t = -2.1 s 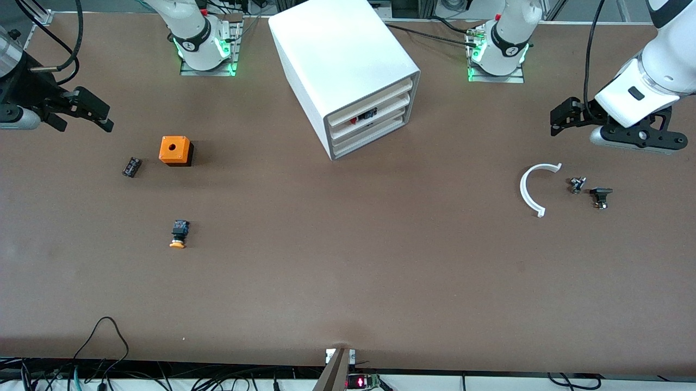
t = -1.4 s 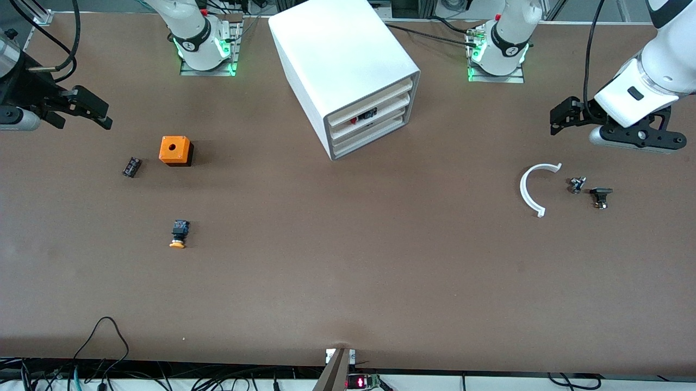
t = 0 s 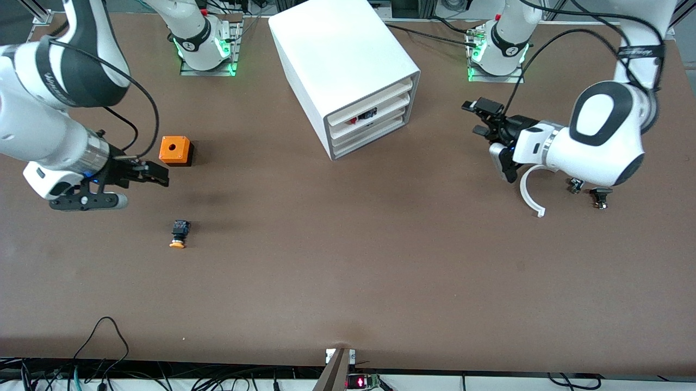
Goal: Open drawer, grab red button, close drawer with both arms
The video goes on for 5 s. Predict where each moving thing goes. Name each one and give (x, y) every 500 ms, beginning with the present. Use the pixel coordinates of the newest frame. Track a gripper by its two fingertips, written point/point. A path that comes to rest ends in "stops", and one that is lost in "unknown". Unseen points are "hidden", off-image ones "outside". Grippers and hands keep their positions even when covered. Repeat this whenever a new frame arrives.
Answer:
red push button: (363, 115) (363, 115) (363, 115) (363, 115) (365, 118) (378, 136) (390, 154) (397, 165) stops
white drawer: (352, 84) (352, 84) (352, 84) (352, 84) (354, 87) (367, 108) (380, 128) (387, 140) stops
robot's left gripper: (464, 105)/(474, 127) (424, 117)/(430, 136) (405, 116)/(405, 132) (392, 107)/(392, 117) (387, 104)/(387, 108) (390, 112)/(390, 114) (415, 144)/(415, 146) (421, 156)/(422, 157) (427, 158)/(429, 168) (450, 148)/(464, 160) (494, 158)/(525, 169)
robot's right gripper: (128, 184)/(165, 183) (160, 184)/(196, 186) (184, 180)/(220, 186) (215, 175)/(250, 185) (241, 170)/(274, 186) (273, 172)/(301, 194) (310, 168)/(334, 192) (348, 157)/(370, 182) (374, 155)/(393, 179) (388, 153)/(406, 176) (393, 153)/(411, 176)

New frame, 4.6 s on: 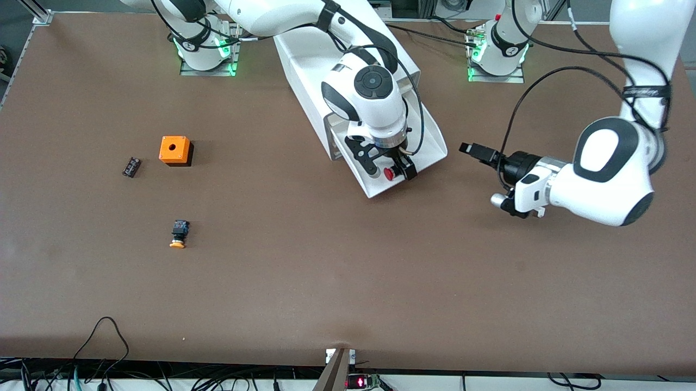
red push button: (399, 168) (399, 168) (387, 176) (375, 185) (335, 199) (275, 219) (228, 235) (207, 244) (208, 242) (215, 237) (217, 236)
white drawer: (388, 142) (388, 142) (388, 142) (388, 142) (388, 142) (388, 142) (387, 140) (379, 129) (367, 110) (358, 94) (354, 87)
robot's left gripper: (461, 147)/(479, 158) (501, 161)/(535, 173) (518, 179)/(555, 188) (506, 192)/(543, 196) (500, 192)/(535, 189) (447, 203)/(476, 192) (411, 188)/(439, 177) (394, 175)/(421, 164) (375, 155)/(403, 146) (367, 142)/(395, 135) (363, 134)/(391, 128)
robot's right gripper: (390, 153)/(407, 176) (393, 154)/(411, 176) (398, 162)/(406, 172) (385, 172)/(393, 184) (347, 184)/(359, 193) (271, 209)/(286, 213) (218, 225)/(233, 226) (200, 238)/(213, 237) (204, 237)/(216, 237) (209, 231)/(221, 231) (207, 231)/(223, 231)

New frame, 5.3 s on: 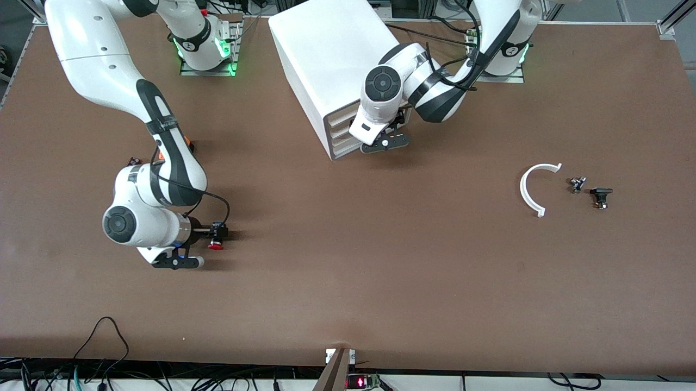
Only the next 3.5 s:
robot's left gripper: (361, 132)/(390, 126) (365, 133)/(394, 126) (405, 154)/(438, 154) (465, 170)/(503, 177) (529, 168)/(572, 176) (555, 149)/(599, 153) (559, 141)/(602, 145) (564, 142)/(607, 145)
robot's right gripper: (197, 233)/(223, 234) (155, 231)/(186, 233) (117, 200)/(152, 202) (81, 162)/(123, 163) (77, 149)/(120, 152) (63, 141)/(107, 144) (67, 127)/(110, 130) (69, 127)/(112, 130)

